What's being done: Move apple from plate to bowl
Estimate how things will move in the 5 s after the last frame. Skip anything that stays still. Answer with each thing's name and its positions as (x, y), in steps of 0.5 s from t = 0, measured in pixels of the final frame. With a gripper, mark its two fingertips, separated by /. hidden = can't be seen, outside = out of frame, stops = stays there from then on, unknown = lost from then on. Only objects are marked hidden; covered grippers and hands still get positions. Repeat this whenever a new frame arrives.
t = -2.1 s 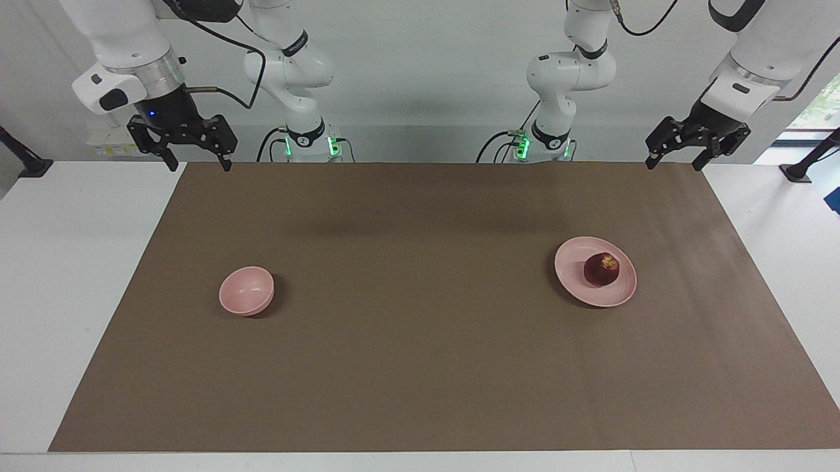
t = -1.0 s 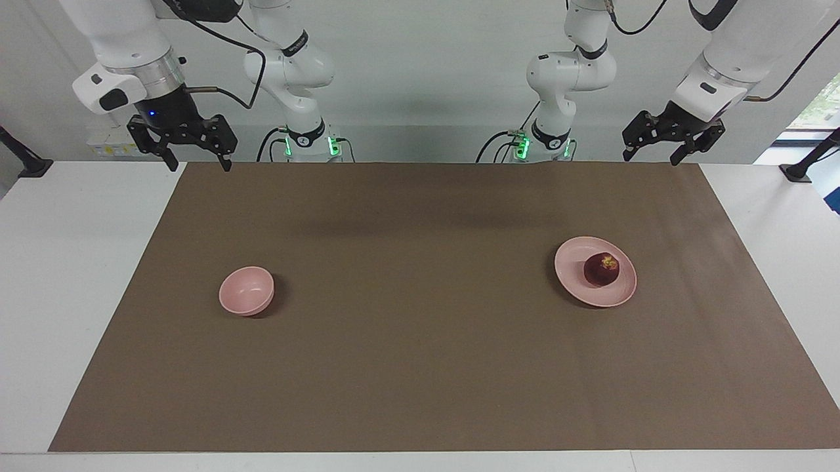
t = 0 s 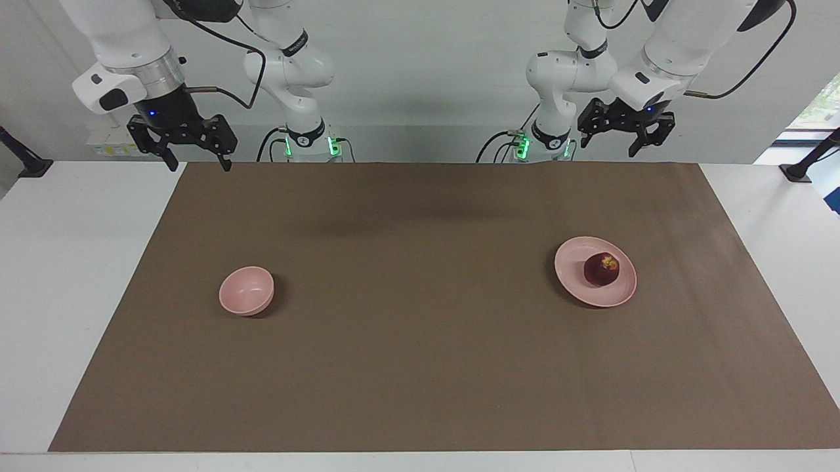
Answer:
dark red apple: (601, 269) (601, 269) (601, 269) (601, 269) (601, 269) (601, 269) (601, 269) (601, 269) (602, 269) (604, 265) (607, 250)
robot's left gripper: (586, 145)/(630, 153) (592, 148)/(637, 155) (591, 162)/(635, 169) (588, 174)/(630, 181) (589, 194)/(630, 201) (604, 232)/(643, 237) (594, 264)/(631, 267) (588, 271)/(623, 272) (586, 271)/(619, 272) (588, 271)/(614, 270) (593, 251)/(619, 250)

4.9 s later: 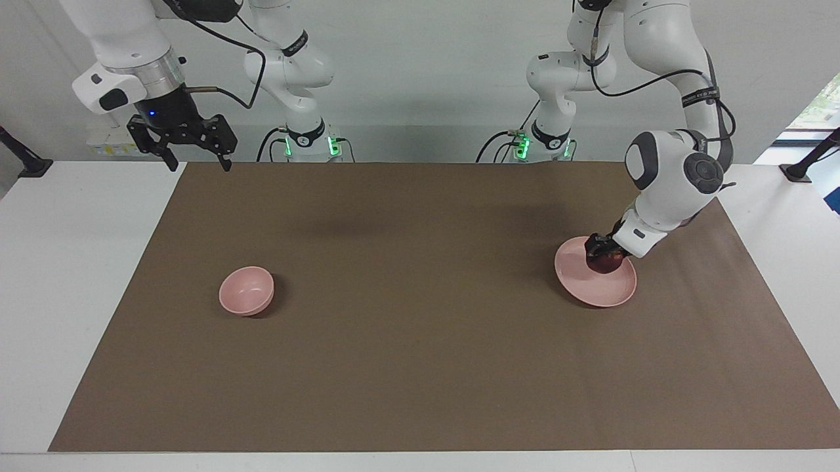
dark red apple: (605, 257) (613, 231) (588, 202) (571, 188) (501, 160) (466, 155) (451, 161) (442, 163) (438, 159) (435, 155) (431, 150)
robot's left gripper: (590, 260)/(616, 260) (598, 232)/(626, 231) (582, 198)/(611, 199) (535, 184)/(561, 182) (487, 163)/(510, 159) (454, 160)/(472, 151) (440, 170)/(451, 152) (434, 172)/(444, 152) (431, 170)/(441, 150) (428, 164)/(438, 143) (423, 159)/(433, 138)
robot's right gripper: (176, 167)/(226, 167) (176, 167)/(226, 167) (176, 167)/(226, 167) (176, 167)/(226, 167) (176, 167)/(226, 167) (176, 167)/(226, 167) (183, 165)/(232, 164) (234, 172)/(280, 162) (307, 171)/(343, 146) (360, 179)/(380, 142) (402, 178)/(416, 138)

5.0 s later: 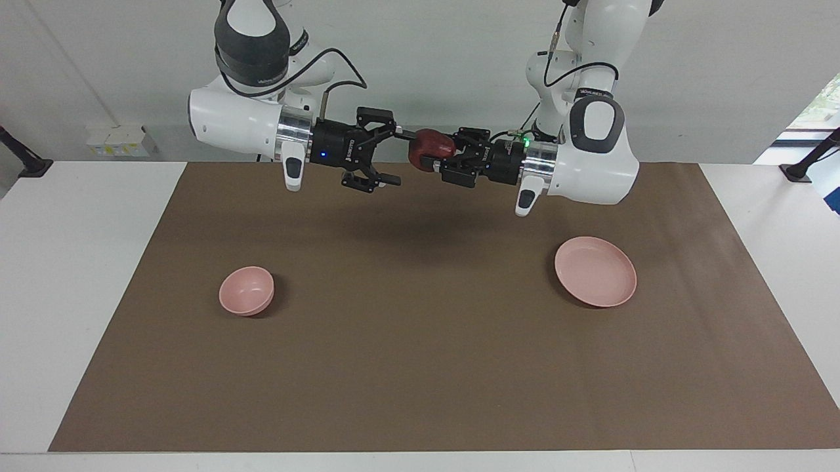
dark red apple: (430, 149) (423, 146) (421, 148) (421, 149) (420, 149) (421, 149) (421, 150) (398, 163) (339, 182) (283, 200) (242, 207)
robot's left gripper: (423, 158)/(433, 138) (415, 156)/(425, 136) (413, 157)/(423, 137) (413, 156)/(423, 136) (413, 157)/(423, 136) (413, 157)/(423, 136) (417, 164)/(428, 137) (423, 172)/(434, 146) (434, 182)/(449, 159) (452, 200)/(471, 181) (479, 228)/(504, 212)
robot's right gripper: (403, 178)/(417, 137) (409, 175)/(423, 134) (416, 172)/(430, 131) (423, 172)/(436, 138) (424, 170)/(436, 141) (424, 170)/(436, 142) (425, 169)/(436, 142) (400, 181)/(415, 155) (336, 200)/(356, 179) (275, 216)/(302, 202) (228, 221)/(259, 211)

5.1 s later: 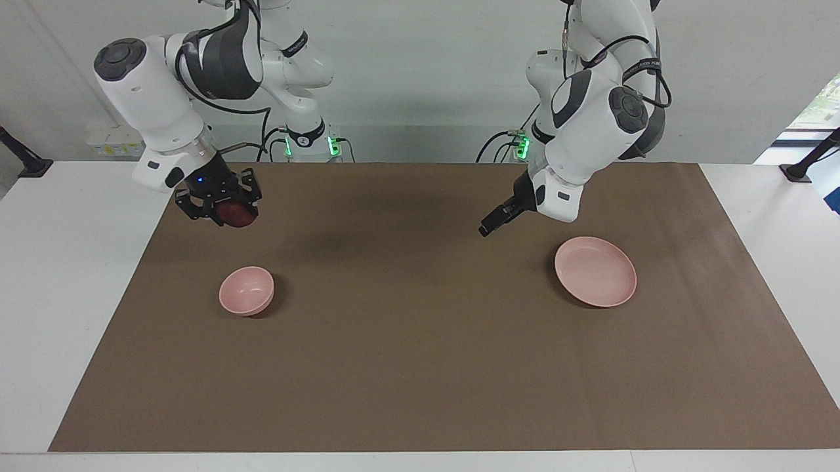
dark red apple: (236, 208) (229, 247) (236, 271) (243, 290) (248, 288) stops
robot's left gripper: (483, 233)/(509, 217) (499, 246)/(527, 231) (499, 246)/(526, 231) (499, 246)/(526, 231) (498, 246)/(526, 230) (500, 245)/(529, 231) (510, 240)/(544, 233) (551, 209)/(589, 207) (613, 193)/(655, 191) (639, 184)/(681, 181) (628, 173)/(671, 171)
robot's right gripper: (223, 223)/(254, 213) (216, 263)/(246, 253) (226, 292)/(254, 282) (230, 308)/(260, 297) (214, 306)/(257, 293) (209, 275)/(255, 267) (197, 214)/(246, 210) (195, 197)/(244, 192) stops

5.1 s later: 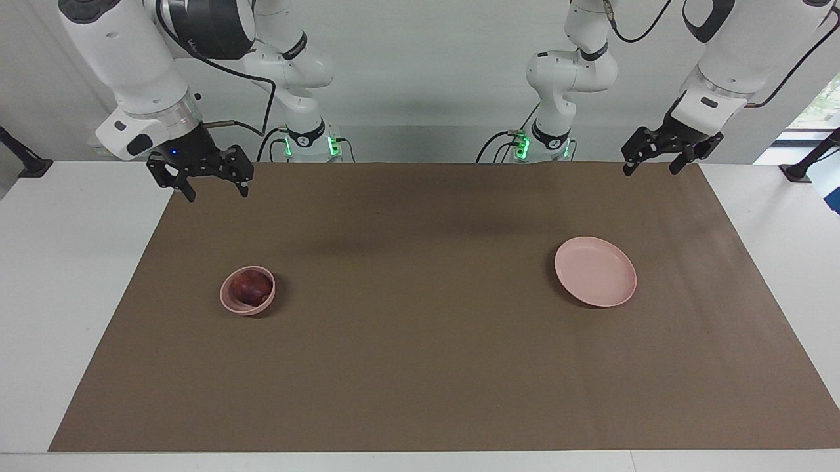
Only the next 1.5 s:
robot's left gripper: (629, 172)/(672, 170) (635, 159)/(680, 160) (639, 159)/(685, 161) (640, 159)/(687, 161)

